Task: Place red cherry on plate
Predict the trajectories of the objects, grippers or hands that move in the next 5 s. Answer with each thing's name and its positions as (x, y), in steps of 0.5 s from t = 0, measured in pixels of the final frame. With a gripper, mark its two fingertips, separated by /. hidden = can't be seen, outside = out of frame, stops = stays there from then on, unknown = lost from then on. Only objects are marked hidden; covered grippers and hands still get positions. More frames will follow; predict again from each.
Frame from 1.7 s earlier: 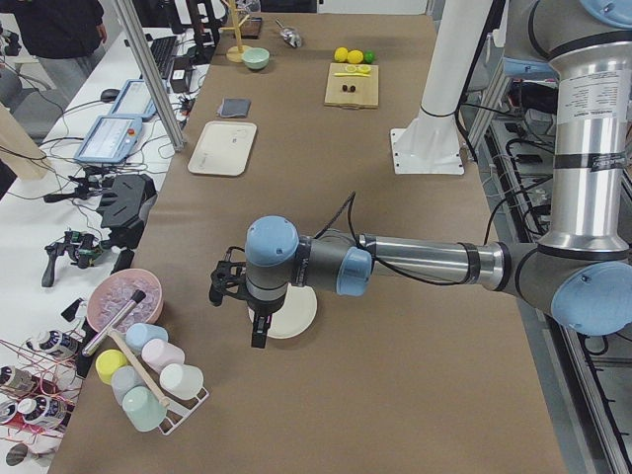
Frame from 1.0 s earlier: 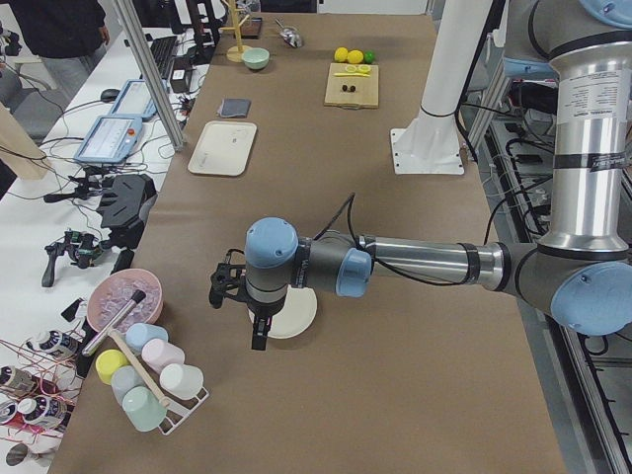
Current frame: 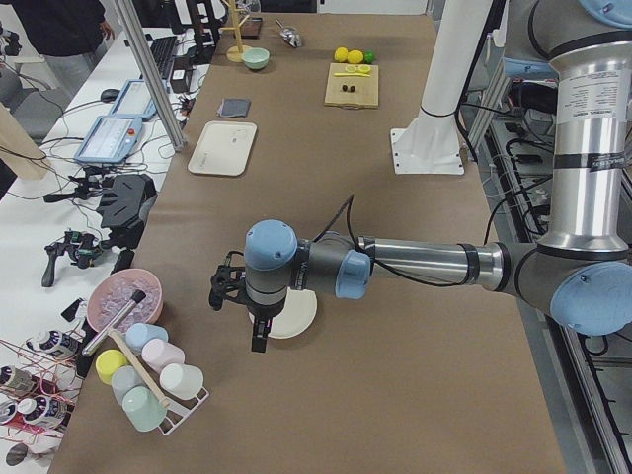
round cream plate: (282, 306) (282, 306) (282, 306) (282, 306) (282, 306) (282, 306) (282, 306) (285, 306) (291, 304) (280, 295) (265, 259)
robot's left gripper: (260, 345)/(267, 308) (255, 343)/(264, 307) (257, 344)/(267, 309) (251, 340)/(264, 306) (250, 347)/(262, 314) (263, 356)/(274, 325) (274, 351)/(285, 321) (282, 347)/(293, 320) (289, 338)/(291, 332) (268, 326)/(269, 324) (236, 293)/(236, 291)

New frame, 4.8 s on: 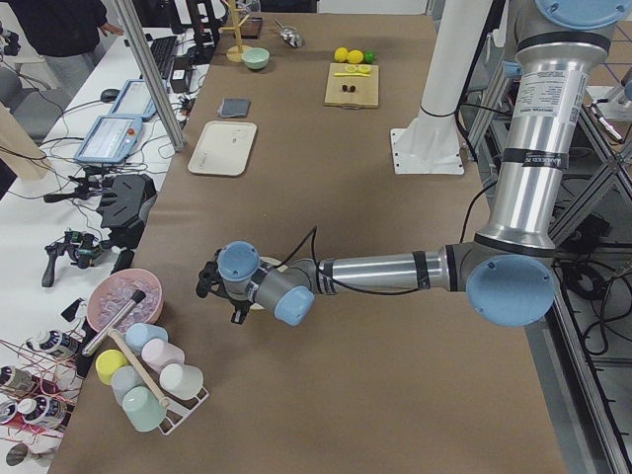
round cream plate: (261, 283) (270, 234) (279, 184) (288, 140) (297, 142) (304, 144) stops
robot's left gripper: (248, 310)/(248, 309) (230, 265)/(230, 263) (258, 191)/(258, 190) (295, 156)/(295, 155) (306, 159)/(306, 158) (306, 162)/(305, 154) (281, 171)/(281, 150) (254, 186)/(258, 165) (248, 191)/(253, 170) (250, 196)/(254, 175) (250, 197)/(254, 176)
robot's right gripper: outside outside outside outside outside outside (314, 14)/(317, 9) (323, 48)/(325, 42) (339, 68)/(341, 61) (345, 81)/(347, 72) (340, 90)/(342, 81)

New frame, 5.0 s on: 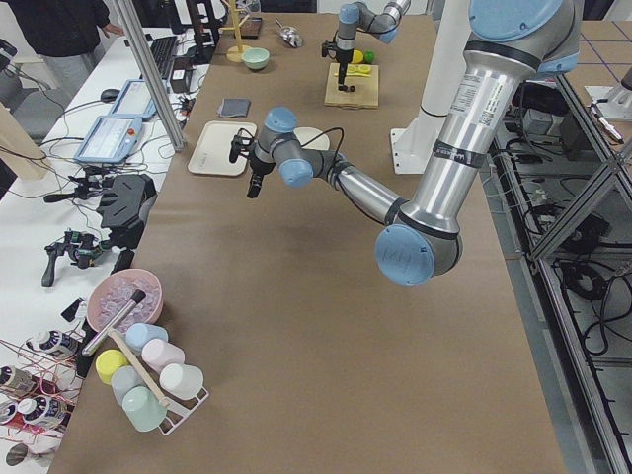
dark red cherry: (345, 88) (345, 88) (345, 88) (344, 88) (340, 85) (333, 92) (322, 114) (311, 135) (305, 145) stops
dark red cherry: (353, 89) (353, 89) (353, 89) (352, 89) (349, 88) (342, 95) (331, 116) (320, 136) (314, 146) stops
robot's left gripper: (250, 197)/(254, 176) (250, 197)/(254, 176) (249, 197)/(254, 176) (248, 197)/(254, 177) (248, 198)/(254, 177) (248, 202)/(253, 181) (245, 208)/(249, 187) (241, 213)/(245, 191) (240, 216)/(244, 194) (241, 227)/(245, 206) (221, 255)/(229, 231)
robot's right gripper: (340, 90)/(342, 81) (341, 91)/(343, 82) (344, 91)/(345, 82) (345, 91)/(346, 87) (343, 86)/(343, 84) (329, 95)/(330, 93) (305, 123)/(306, 121) (302, 144)/(303, 142) (305, 147)/(306, 142) (300, 123)/(304, 112) (294, 68)/(296, 57)

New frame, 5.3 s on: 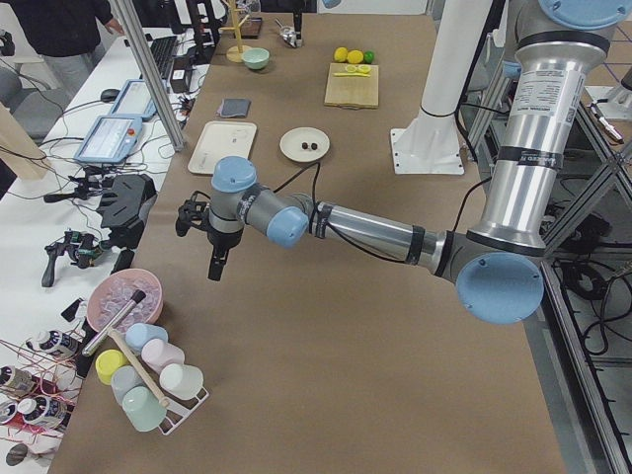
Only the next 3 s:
robot's left gripper: (216, 278)/(225, 251) (238, 312)/(245, 280) (250, 319)/(256, 286) (250, 326)/(254, 290) (252, 335)/(255, 298) (252, 338)/(254, 301) (252, 340)/(255, 303)
robot's right gripper: (300, 39)/(300, 29) (314, 10)/(313, 1) outside stops

